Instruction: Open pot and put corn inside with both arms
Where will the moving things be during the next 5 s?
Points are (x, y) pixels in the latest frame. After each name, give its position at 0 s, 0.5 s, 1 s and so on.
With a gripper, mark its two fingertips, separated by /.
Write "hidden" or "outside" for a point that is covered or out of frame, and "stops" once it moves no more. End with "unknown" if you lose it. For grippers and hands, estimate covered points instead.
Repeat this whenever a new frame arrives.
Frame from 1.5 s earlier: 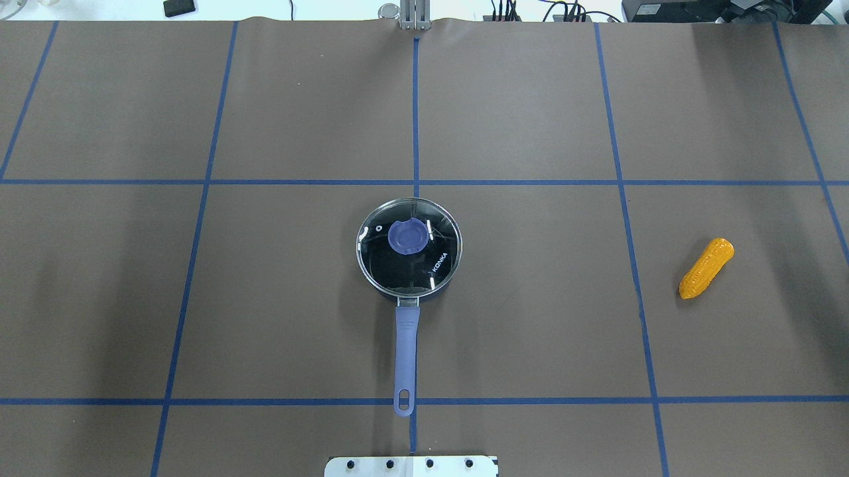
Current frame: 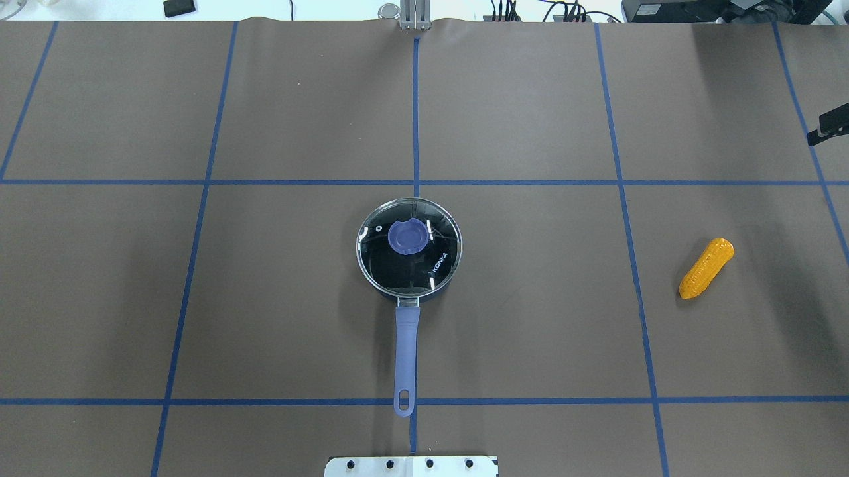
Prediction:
robot's left gripper: outside outside outside/(23, 44) (75, 66)/(127, 45) (178, 82)/(234, 57) (264, 117)/(321, 92) (306, 145)/(364, 122) (324, 144)/(383, 122) (329, 141)/(387, 120) (331, 147)/(389, 126) (334, 154)/(392, 134)
robot's right gripper: (811, 141)/outside (782, 143)/(831, 154) (758, 145)/(807, 160) (741, 169)/(790, 186) (721, 202)/(772, 219) (701, 225)/(752, 241) (689, 247)/(740, 262) (692, 261)/(744, 275) (683, 260)/(734, 273) (677, 257)/(721, 268) (683, 256)/(713, 264)

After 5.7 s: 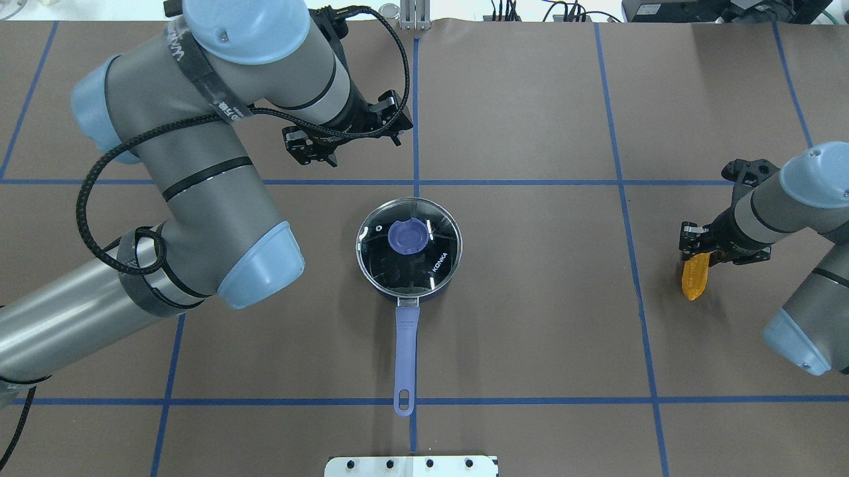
glass lid with blue knob: (409, 246) (409, 246) (409, 246) (409, 246) (409, 246) (409, 246) (408, 246) (406, 246) (379, 242) (339, 236) (274, 224)
yellow corn cob: (698, 270) (697, 251) (697, 231) (697, 215) (699, 212) (699, 212) (699, 212) (699, 212) (677, 195) (643, 171) (585, 165)
robot's left gripper: (336, 157)/(393, 138) (341, 163)/(398, 145) (361, 185)/(416, 170) (374, 210)/(428, 199) (375, 225)/(429, 217) (378, 234)/(432, 227) (382, 238)/(429, 233) (387, 238)/(425, 234) (383, 236)/(423, 232) (314, 225)/(356, 226) (241, 210)/(281, 216)
robot's right gripper: (686, 255)/(706, 261) (686, 238)/(706, 244) (686, 213)/(706, 220) (688, 198)/(708, 206) (688, 197)/(708, 204) (689, 196)/(709, 204) (689, 196)/(709, 204) (688, 196)/(708, 203) (679, 189)/(699, 197) (632, 156)/(652, 165) (566, 145)/(586, 156)

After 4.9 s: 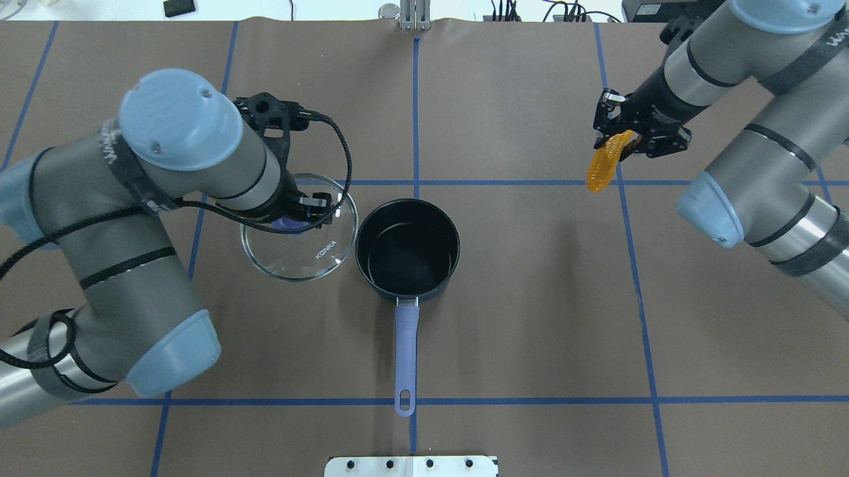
glass lid with blue knob: (300, 227) (205, 217) (160, 220) (119, 224) (90, 233) (85, 236) (82, 240) (84, 242) (88, 244) stops
yellow corn cob: (608, 160) (525, 177) (485, 207) (449, 237) (418, 258) stops
robot's left gripper: (261, 213)/(301, 217) (184, 204)/(221, 212) (122, 202)/(155, 212) (81, 212)/(114, 223) (63, 221)/(96, 231) (58, 224)/(91, 235) (56, 227)/(88, 238) (59, 231)/(90, 241) (62, 231)/(93, 241) (61, 228)/(96, 240) (53, 217)/(94, 229)
robot's right gripper: (583, 145)/(603, 155) (519, 161)/(540, 170) (459, 182)/(480, 192) (429, 220)/(451, 229) (411, 240)/(432, 247) (402, 238)/(423, 245) (392, 231)/(434, 244) (387, 206)/(439, 222) (387, 194)/(440, 211) (394, 182)/(447, 199) (437, 144)/(490, 161)

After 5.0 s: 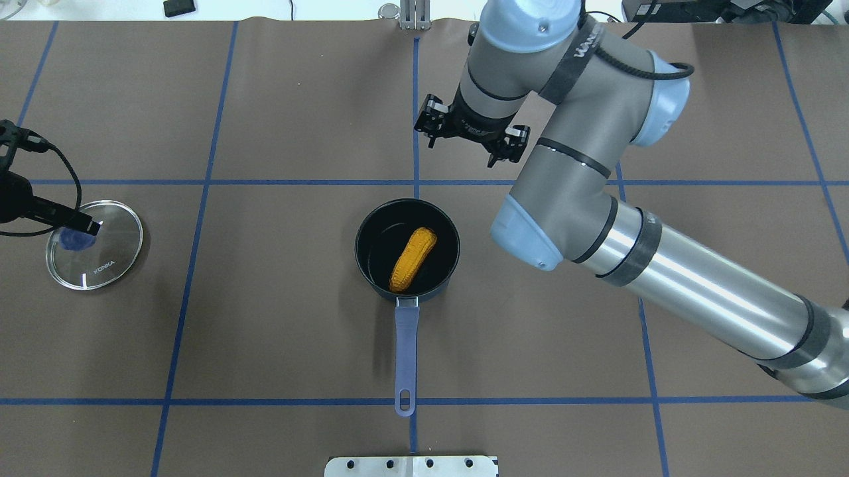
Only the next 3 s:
robot's left gripper: (53, 217)/(94, 229) outside/(39, 200) outside outside outside outside outside
robot's right gripper: (437, 144)/(490, 161) (554, 96)/(608, 108) (671, 96)/(725, 101) (766, 109)/(819, 113) (829, 142)/outside (847, 152)/outside outside

